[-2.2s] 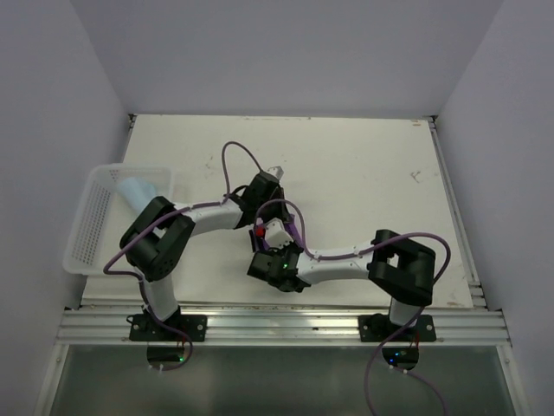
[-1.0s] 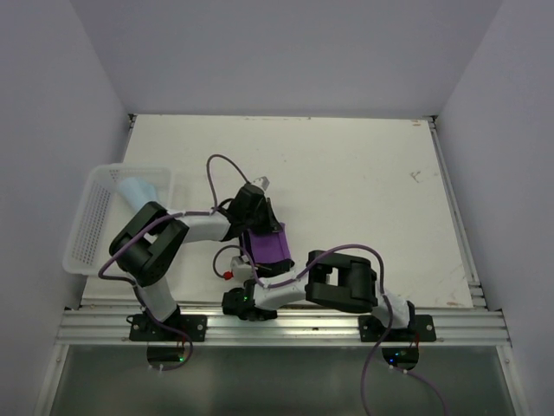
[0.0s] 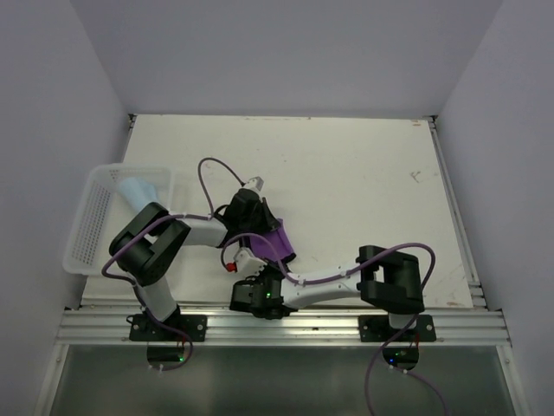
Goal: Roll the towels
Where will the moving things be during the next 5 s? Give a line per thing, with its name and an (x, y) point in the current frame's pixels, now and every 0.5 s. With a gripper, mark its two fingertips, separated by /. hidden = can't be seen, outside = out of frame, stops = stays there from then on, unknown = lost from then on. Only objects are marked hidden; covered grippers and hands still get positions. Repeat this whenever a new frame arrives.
robot's left gripper: (278, 224)/(278, 224) (278, 223)/(278, 223) (278, 223)/(278, 223) (278, 223)/(278, 223) (278, 223)/(278, 223) (278, 223)/(278, 223) (278, 223)/(278, 223) (278, 223)/(278, 223) (278, 223)/(278, 223) (269, 225)/(269, 225) (265, 227)/(266, 227)
robot's right gripper: (281, 267)/(284, 264) (298, 251)/(301, 250) (299, 247)/(304, 248) (289, 246)/(296, 248) (286, 246)/(293, 249) (283, 243)/(292, 248) (281, 247)/(287, 250) (280, 250)/(285, 252) (282, 252)/(285, 253) stops

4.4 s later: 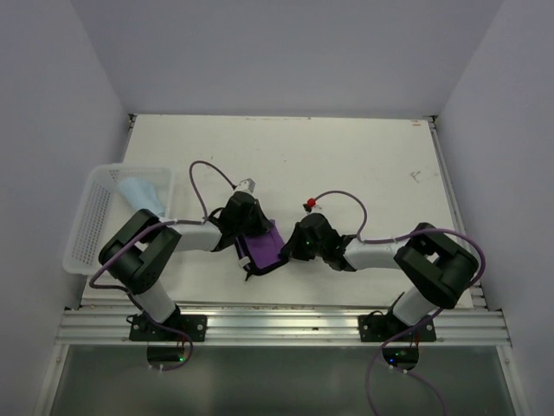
purple towel with black trim: (261, 248) (260, 250) (260, 253) (263, 256) stops
robot's left gripper: (271, 225)/(271, 225) (266, 227)/(266, 227) (264, 225)/(266, 225) (260, 217)/(263, 217) (256, 247)/(256, 247) (258, 246)/(258, 246) (259, 244)/(259, 244) (258, 243)/(258, 243) (257, 243)/(257, 243) (249, 235)/(252, 234) (256, 215)/(261, 215)
robot's right gripper: (283, 252)/(284, 252) (281, 253)/(281, 253) (282, 254)/(283, 254) (286, 258)/(287, 258) (288, 261)/(289, 261) (290, 261)/(290, 261) (285, 263)/(286, 263) (283, 264)/(283, 263) stops

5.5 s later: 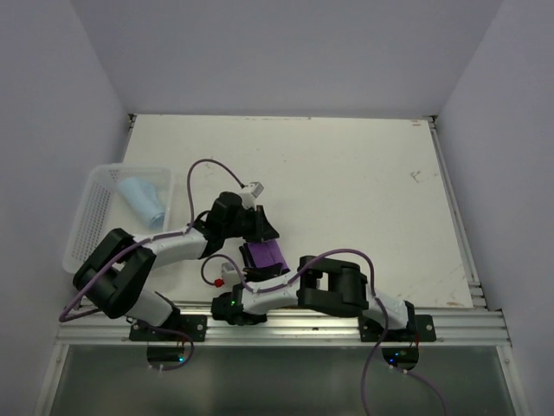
robot's left gripper: (277, 234)/(278, 234) (274, 245)/(275, 245) (276, 245)/(276, 245) (276, 245)/(276, 245) (275, 245)/(275, 245) (275, 245)/(275, 245) (274, 245)/(274, 245) (276, 242)/(276, 242) (275, 242)/(275, 242) (262, 235)/(264, 235) (248, 246)/(248, 246)
robot's right gripper: (280, 265)/(280, 264) (280, 265)/(280, 264) (282, 266)/(284, 260) (278, 267)/(287, 258) (288, 261)/(298, 255) (283, 265)/(293, 262) (288, 268)/(289, 268) stops

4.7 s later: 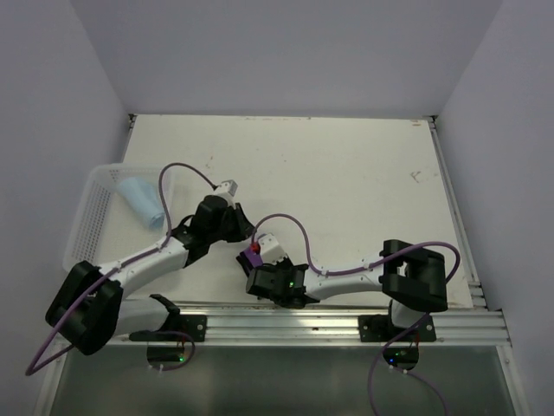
robot's left gripper: (253, 229)/(255, 229) (245, 260)/(245, 260) (245, 257)/(245, 257) (245, 247)/(245, 247) (244, 242)/(244, 242) (244, 241)/(244, 241) (244, 241)/(244, 241) (241, 242)/(241, 242) (229, 224)/(234, 224) (260, 227)/(263, 227) (268, 239)/(270, 240)

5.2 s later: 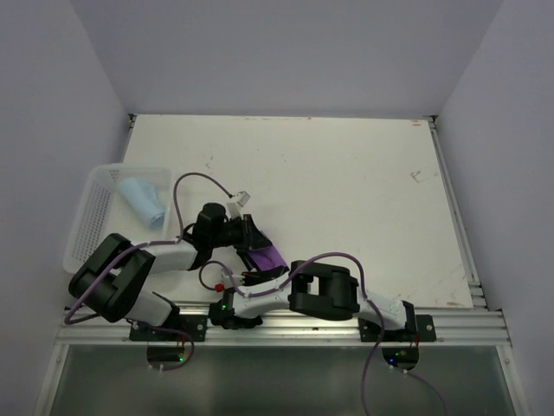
robot's right gripper: (282, 268)/(282, 268) (281, 268)/(281, 268) (283, 270)/(284, 265) (281, 278)/(285, 270) (282, 278)/(290, 269) (286, 275)/(298, 266) (288, 263)/(300, 260) (282, 263)/(293, 262) (283, 259)/(294, 259) (278, 263)/(289, 263) (281, 267)/(287, 266)

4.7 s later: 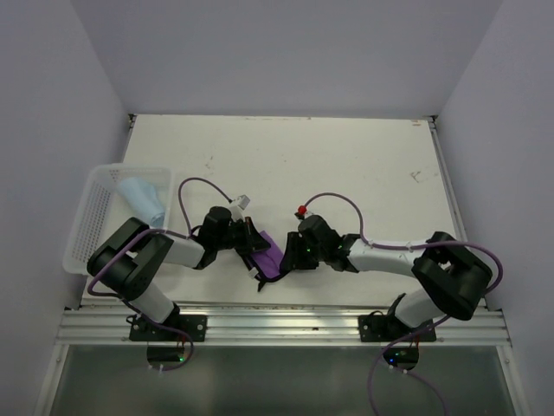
purple towel with black trim: (264, 257) (263, 257) (262, 257) (267, 257) (264, 260) (262, 264) (260, 271) (258, 275) stops
robot's left gripper: (269, 244)/(269, 244) (269, 244)/(269, 244) (267, 239)/(268, 239) (264, 227)/(266, 227) (266, 228)/(267, 228) (266, 240)/(267, 240) (263, 250)/(264, 249) (260, 256)/(261, 256) stops
robot's right gripper: (281, 266)/(289, 266) (281, 267)/(285, 267) (279, 269)/(283, 267) (285, 268)/(289, 266) (279, 271)/(282, 269) (276, 276)/(279, 273) (276, 278)/(278, 276) (278, 280)/(279, 277) (277, 281)/(280, 276) (269, 286)/(279, 275) (275, 283)/(288, 272)

